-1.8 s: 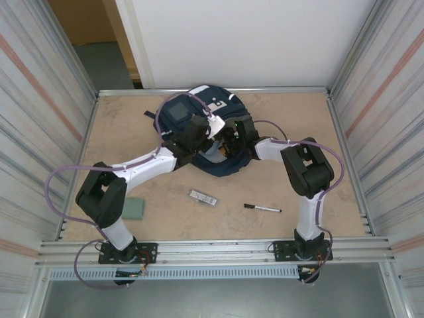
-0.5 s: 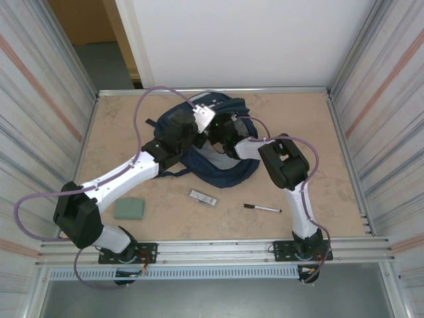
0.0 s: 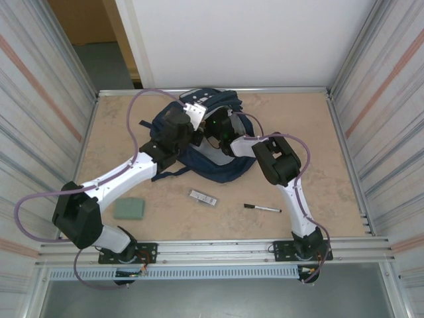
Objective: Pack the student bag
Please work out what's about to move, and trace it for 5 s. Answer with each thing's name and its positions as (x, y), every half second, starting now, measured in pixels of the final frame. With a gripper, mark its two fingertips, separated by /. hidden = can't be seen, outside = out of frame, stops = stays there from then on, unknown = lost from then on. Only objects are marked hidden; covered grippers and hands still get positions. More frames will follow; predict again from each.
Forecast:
green wallet: (129, 209) (129, 209) (129, 209) (129, 209) (130, 209) (132, 208) (144, 203) (161, 189) (171, 180) (176, 186) (188, 173)
left gripper: (202, 137)/(199, 141) (196, 144)/(193, 149) (189, 150)/(187, 157) (183, 157)/(182, 164) (158, 177)/(149, 197) (140, 191)/(125, 222) (148, 187)/(133, 215) (164, 174)/(148, 199) (176, 167)/(159, 191) (180, 170)/(166, 195) (181, 162)/(166, 189)
right gripper: (201, 124)/(204, 131) (213, 125)/(215, 131) (225, 125)/(226, 132) (237, 126)/(237, 132) (223, 131)/(224, 137) (213, 135)/(214, 141) (214, 137)/(215, 143) (206, 147)/(208, 153) (189, 167)/(192, 173) (178, 174)/(182, 181) (192, 166)/(195, 171)

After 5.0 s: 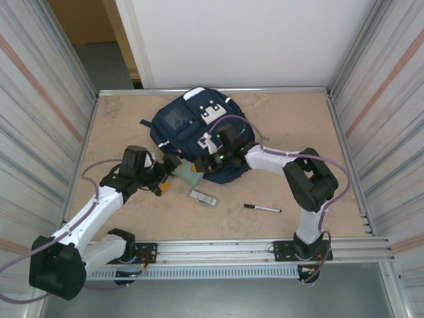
navy blue backpack: (204, 135) (204, 135) (204, 135) (203, 134) (203, 134) (209, 141) (211, 144) (209, 142) (207, 141) (209, 142) (211, 142)
green wallet: (188, 173) (243, 133) (252, 137) (262, 140) (267, 144) (248, 150) (234, 136) hidden hidden hidden hidden
left gripper: (181, 162)/(166, 189) (221, 153)/(217, 158) (227, 153)/(223, 158) (232, 153)/(228, 158) (236, 151)/(232, 156) (227, 125)/(225, 130) (225, 118)/(223, 123) (222, 115)/(221, 121) (219, 113)/(218, 119) (219, 117)/(218, 123) (221, 129)/(219, 135)
right gripper: (192, 166)/(195, 171) (248, 131)/(251, 134) (258, 134)/(260, 138) (267, 138)/(269, 142) (272, 142)/(274, 146) (253, 147)/(255, 151) (233, 136)/(236, 140) (222, 134)/(225, 141) (216, 138)/(219, 147) (231, 126)/(237, 145) (260, 126)/(259, 136)

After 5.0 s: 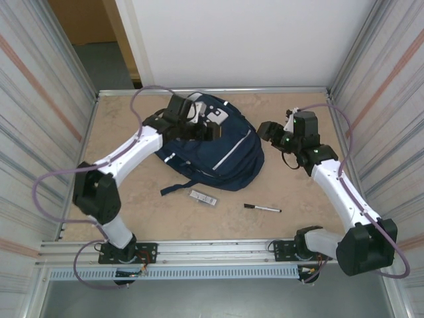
navy blue backpack: (211, 142) (212, 143) (210, 143) (202, 140) (194, 139) (196, 140) (197, 142) (199, 144) (199, 144) (199, 146) (203, 149)
left gripper: (221, 129)/(219, 135) (204, 143)/(198, 150) (190, 151)/(184, 158) (184, 154)/(181, 158) (186, 159)/(183, 164) (191, 163)/(186, 168) (191, 165)/(187, 170) (189, 170)/(185, 175) (190, 169)/(185, 174) (192, 171)/(187, 176) (193, 175)/(189, 180)
right gripper: (260, 126)/(259, 136) (236, 145)/(236, 154) (219, 160)/(220, 167) (215, 154)/(217, 160) (214, 152)/(216, 158) (205, 175)/(209, 181) (195, 179)/(199, 184) (197, 177)/(201, 182) (205, 164)/(208, 172) (195, 187)/(200, 193) (195, 182)/(200, 187)

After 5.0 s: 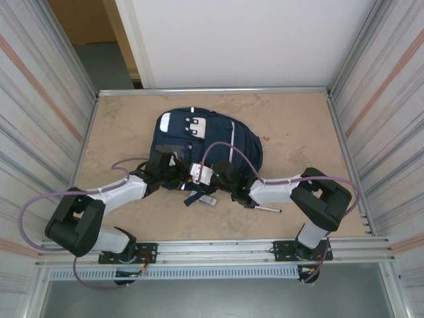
navy blue backpack: (203, 149) (203, 149) (202, 149) (197, 145) (197, 136) (197, 128) (194, 130) (192, 131) (191, 132) (190, 133) (195, 128)
left gripper: (193, 175)/(189, 180) (196, 174)/(191, 180) (194, 172)/(189, 179) (185, 166)/(180, 174) (176, 148)/(167, 162) (168, 130)/(154, 151) (181, 150)/(165, 171) (181, 153)/(167, 174) (176, 153)/(166, 172) (168, 153)/(161, 166) (161, 139)/(154, 148)
right gripper: (195, 182)/(200, 187) (201, 180)/(205, 185) (214, 167)/(215, 173) (227, 165)/(228, 171) (221, 157)/(223, 164) (215, 150)/(218, 156) (201, 155)/(204, 161) (194, 156)/(196, 163) (190, 157)/(193, 164) (202, 158)/(204, 165) (215, 152)/(217, 159)

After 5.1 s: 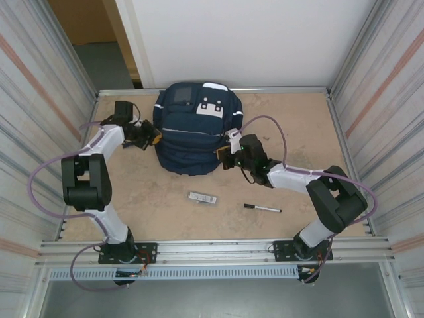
navy blue backpack: (196, 127) (191, 133) (191, 136) (189, 137) (189, 138) (188, 139) (188, 140) (190, 140) (191, 138) stops
left gripper: (160, 135)/(153, 144) (161, 145)/(147, 168) (174, 153)/(164, 168) (169, 160)/(164, 166) (170, 161)/(164, 168) (170, 159)/(160, 173) (170, 155)/(158, 173) (169, 149)/(158, 166) (164, 142)/(153, 160) (166, 147)/(160, 157) (169, 149)/(164, 156)
right gripper: (217, 151)/(219, 158) (186, 157)/(189, 164) (181, 162)/(184, 169) (191, 165)/(195, 171) (219, 146)/(221, 152) (224, 144)/(226, 151) (226, 142)/(229, 150) (229, 139)/(235, 152) (243, 141)/(246, 154) (227, 156)/(232, 166) (219, 165)/(224, 173)

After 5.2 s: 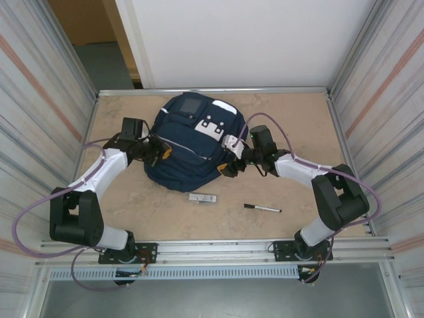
navy blue backpack: (194, 140) (195, 143) (197, 143) (202, 142) (204, 140) stops
left gripper: (170, 150)/(166, 156) (173, 153)/(168, 159) (174, 153)/(169, 160) (177, 151)/(172, 158) (185, 155)/(180, 162) (197, 164)/(189, 171) (209, 172)/(198, 180) (211, 176)/(202, 183) (209, 174)/(202, 181) (209, 167)/(205, 174) (207, 164)/(206, 171)
right gripper: (219, 167)/(223, 174) (215, 166)/(220, 172) (211, 169)/(216, 174) (206, 175)/(210, 181) (207, 171)/(211, 178) (212, 161)/(216, 169) (218, 151)/(222, 160) (218, 146)/(222, 156) (223, 142)/(226, 152) (215, 142)/(222, 153) (208, 150)/(214, 158)

